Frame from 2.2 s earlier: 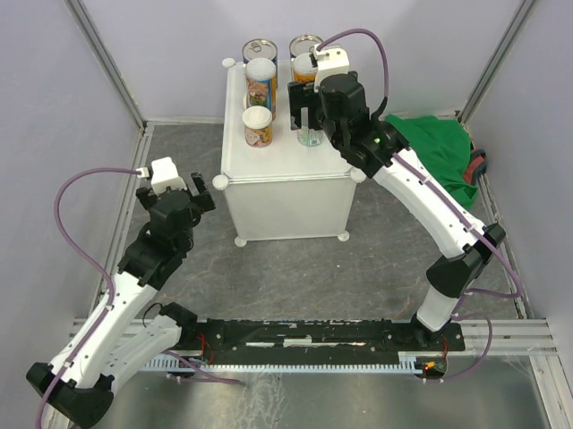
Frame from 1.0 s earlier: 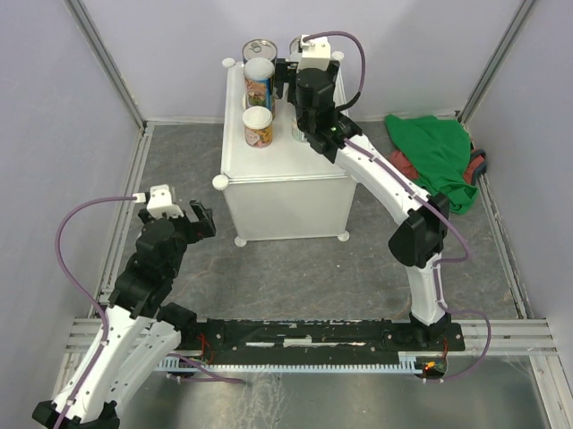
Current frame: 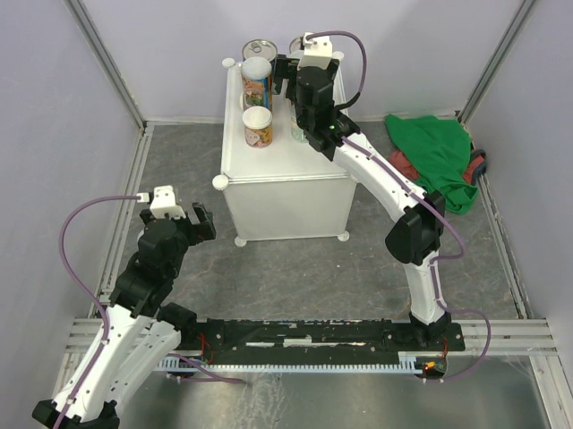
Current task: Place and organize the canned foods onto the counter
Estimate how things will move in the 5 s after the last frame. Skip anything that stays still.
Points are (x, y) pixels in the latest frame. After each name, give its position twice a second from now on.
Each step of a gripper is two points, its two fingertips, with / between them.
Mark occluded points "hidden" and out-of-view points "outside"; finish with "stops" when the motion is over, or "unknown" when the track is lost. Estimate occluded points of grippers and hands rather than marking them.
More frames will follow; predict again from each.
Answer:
short pale green can: (304, 123) (304, 123) (304, 123) (304, 123) (304, 123) (304, 123) (304, 123) (304, 123) (305, 124) (313, 131) (321, 139)
robot's left gripper: (177, 217)/(210, 213) (177, 217)/(210, 213) (179, 217)/(212, 212) (181, 216)/(213, 212) (181, 216)/(213, 212) (181, 216)/(213, 212) (181, 216)/(213, 212) (181, 215)/(214, 212) (181, 215)/(213, 212) (172, 205)/(205, 196) (152, 228)/(175, 205)
robot's right gripper: (278, 72)/(312, 74) (278, 73)/(312, 74) (277, 73)/(311, 74) (276, 72)/(310, 73) (276, 72)/(310, 73) (275, 72)/(310, 73) (275, 72)/(309, 73) (275, 72)/(309, 74) (274, 77)/(309, 77) (277, 87)/(312, 82) (289, 96)/(324, 90)

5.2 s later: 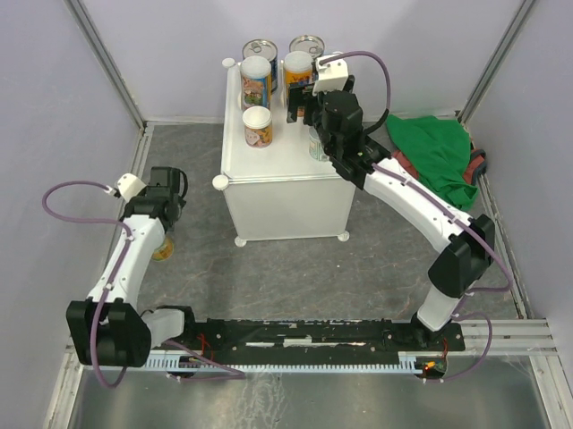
yellow and green fruit can: (157, 244) (157, 244) (157, 244) (157, 244) (157, 244) (158, 242) (159, 229) (157, 208) hidden hidden (198, 122)
robot's left gripper: (149, 235)/(168, 209) (148, 247)/(158, 219) (151, 253)/(158, 225) (152, 253)/(157, 226) (154, 254)/(159, 230) (154, 254)/(160, 230) (154, 244)/(163, 219) (149, 215)/(165, 191) (154, 180)/(179, 160) (157, 155)/(187, 141) (176, 129)/(209, 121)
robot's right gripper: (292, 96)/(327, 90) (296, 97)/(331, 92) (297, 97)/(332, 92) (298, 98)/(333, 93) (300, 99)/(336, 94) (300, 99)/(336, 94) (302, 99)/(338, 95) (307, 103)/(342, 98) (311, 109)/(347, 103) (309, 105)/(345, 98) (319, 100)/(358, 93)

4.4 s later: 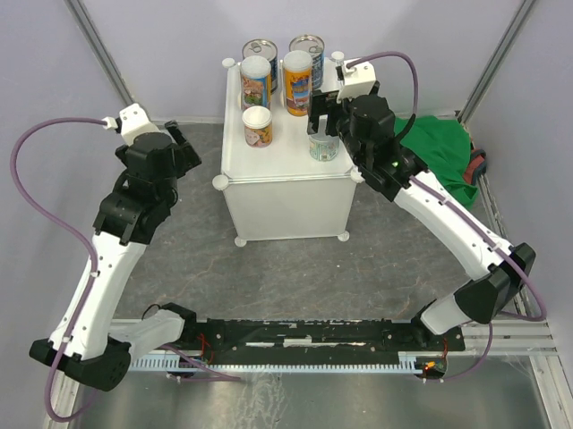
yellow and green fruit can: hidden (192, 122) (242, 126) (277, 133) hidden hidden hidden hidden (283, 145) stops
short pale green can: (323, 141) (323, 141) (323, 141) (323, 141) (323, 141) (323, 141) (324, 140) (323, 135) (321, 130) (317, 126) (315, 124)
robot's left gripper: (156, 159)/(186, 144) (171, 132)/(203, 123) (214, 124)/(246, 123) (264, 134)/(297, 143) (268, 133)/(302, 145) (267, 139)/(300, 152) (267, 143)/(299, 157) (263, 143)/(296, 153) (267, 142)/(299, 151) stops
robot's right gripper: (309, 107)/(345, 100) (316, 100)/(355, 93) (329, 114)/(369, 105) (323, 137)/(360, 127) (316, 145)/(351, 135) (312, 148)/(346, 138) (311, 147)/(344, 137) (314, 143)/(342, 135) (308, 140)/(334, 133) (305, 136)/(330, 129) (303, 135)/(329, 128)

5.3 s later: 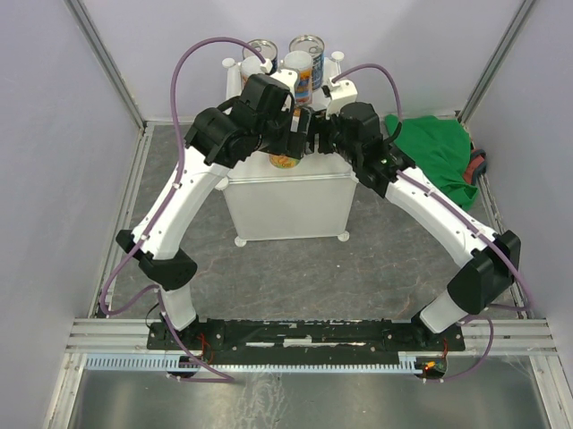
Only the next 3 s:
robot's left gripper: (268, 138)/(302, 146) (269, 136)/(303, 144) (267, 132)/(302, 138) (259, 117)/(296, 120) (225, 112)/(264, 107) (200, 131)/(239, 122) (157, 166)/(194, 150)
robot's right gripper: (302, 134)/(328, 126) (299, 132)/(327, 124) (299, 131)/(329, 123) (304, 125)/(335, 116) (313, 116)/(346, 108) (361, 104)/(402, 106) (397, 150)/(435, 158)

